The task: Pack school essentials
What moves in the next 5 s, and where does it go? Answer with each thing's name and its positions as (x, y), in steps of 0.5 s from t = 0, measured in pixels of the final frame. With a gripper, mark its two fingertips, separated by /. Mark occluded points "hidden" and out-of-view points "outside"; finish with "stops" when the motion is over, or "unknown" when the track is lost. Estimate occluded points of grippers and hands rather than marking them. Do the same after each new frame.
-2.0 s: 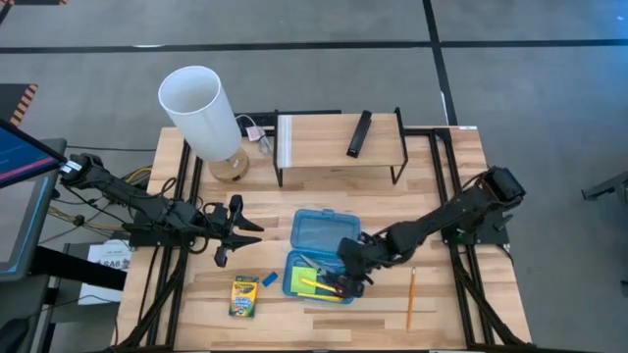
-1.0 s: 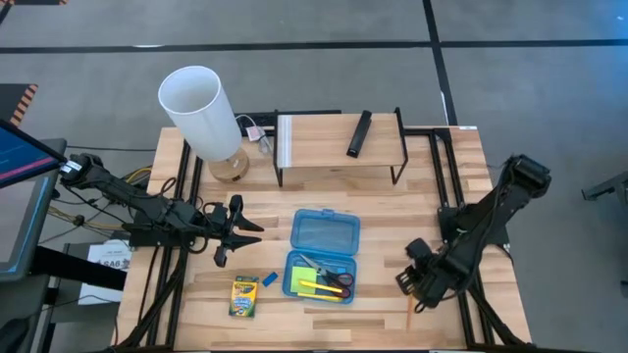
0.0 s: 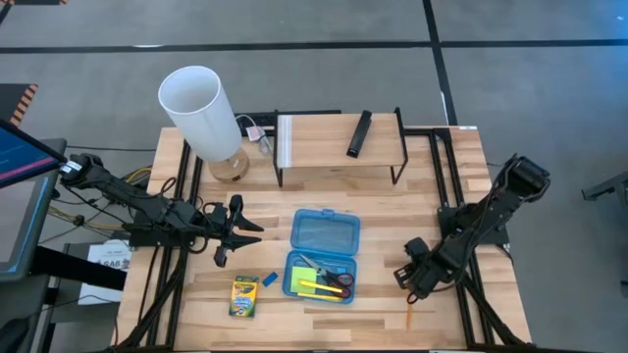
orange pencil: (411, 299) (418, 300) (425, 297) (416, 290) (400, 291) (390, 296) (388, 297) (393, 297) (402, 298) (410, 297) (412, 294)
robot's right gripper: (408, 274)/(417, 270) (410, 270)/(414, 268) (410, 267)/(411, 266) (399, 258)/(399, 258) (386, 254)/(387, 254) (371, 271)/(377, 263) (362, 276)/(368, 266) (366, 278)/(373, 266) (376, 272)/(383, 262) (387, 271)/(395, 262) (394, 273)/(401, 265)

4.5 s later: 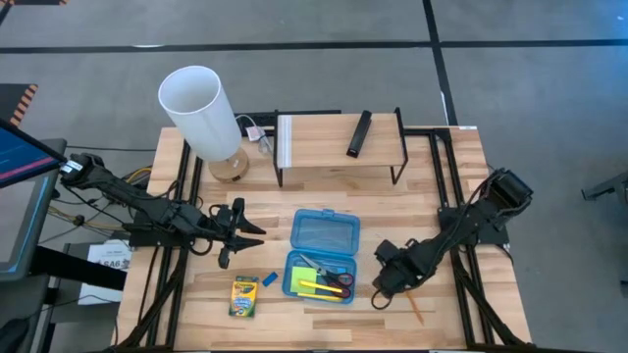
orange pencil: (410, 297) (412, 294) (414, 290) (416, 286) (412, 280) (410, 279) (406, 285) (396, 303) hidden (394, 307) (394, 307)
robot's right gripper: (387, 271)/(395, 262) (394, 273)/(401, 265) (396, 272)/(397, 270) (392, 269)/(393, 269) (387, 264)/(387, 264) (386, 263)/(386, 263) (383, 266)/(383, 266) (368, 285)/(371, 280) (364, 307)/(366, 295) (365, 301)/(368, 289) (368, 296)/(369, 293)

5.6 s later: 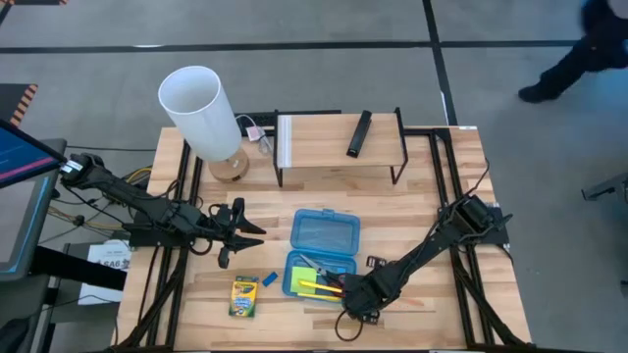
robot's right gripper: (368, 287)/(368, 287) (370, 280)/(370, 280) (369, 287)/(370, 280) (370, 285)/(370, 284) (371, 279)/(371, 279) (374, 275)/(374, 275) (375, 250)/(376, 248) (390, 253)/(392, 241) (392, 246)/(393, 241) (388, 238)/(388, 237) (387, 227)/(387, 227)

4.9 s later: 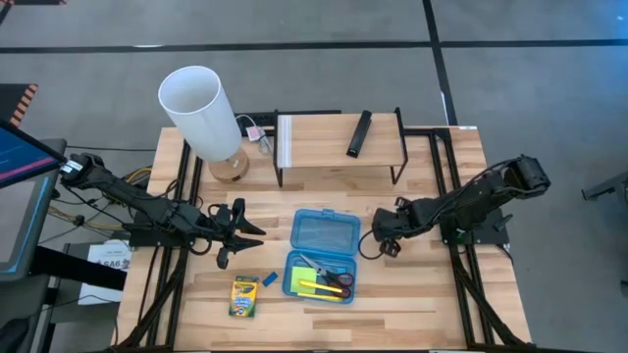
robot's right gripper: (387, 228)/(387, 228) (379, 224)/(381, 222) (368, 207)/(374, 201) (367, 208)/(372, 202) (365, 213)/(370, 207) (368, 215)/(372, 209) (368, 216)/(373, 210) (371, 216)/(372, 215) (370, 213)/(370, 213) (369, 212)/(369, 212) (365, 219)/(368, 211)

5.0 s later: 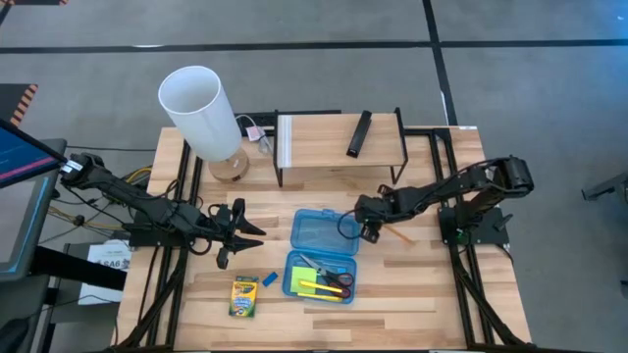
robot's right gripper: (365, 219)/(368, 211) (365, 219)/(368, 214) (370, 219)/(373, 213) (372, 219)/(372, 219) (373, 218)/(373, 218) (373, 217)/(373, 217) (390, 230)/(391, 228) (413, 248)/(418, 237) (419, 246)/(423, 235) (417, 244)/(420, 236) (417, 241)/(417, 240)

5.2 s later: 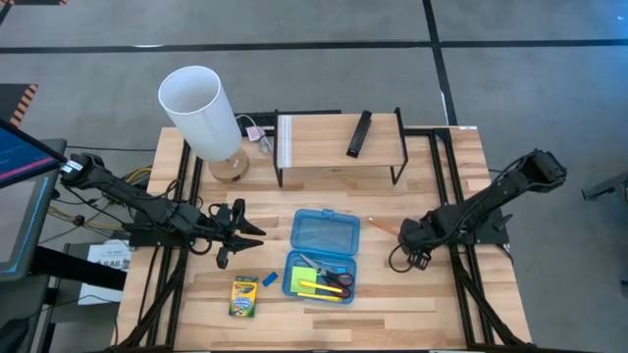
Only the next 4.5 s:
orange pencil: (394, 231) (386, 227) (356, 234) (329, 265) (321, 283) (320, 289) (320, 290) (318, 286) stops
robot's left gripper: (265, 235)/(264, 243) (265, 235)/(264, 242) (265, 235)/(264, 242) (265, 236)/(263, 243) (265, 238)/(262, 246) (262, 248)/(259, 255) (261, 249)/(258, 257) (261, 247)/(259, 255) (261, 247)/(259, 255) (257, 253)/(256, 260)
robot's right gripper: (418, 241)/(418, 240) (414, 239)/(414, 239) (384, 244)/(384, 244) (349, 271)/(349, 271) (345, 280)/(345, 271) (328, 274)/(328, 262) (298, 294)/(297, 290) (301, 293)/(301, 293) (304, 282)/(304, 281) (307, 281)/(307, 280)

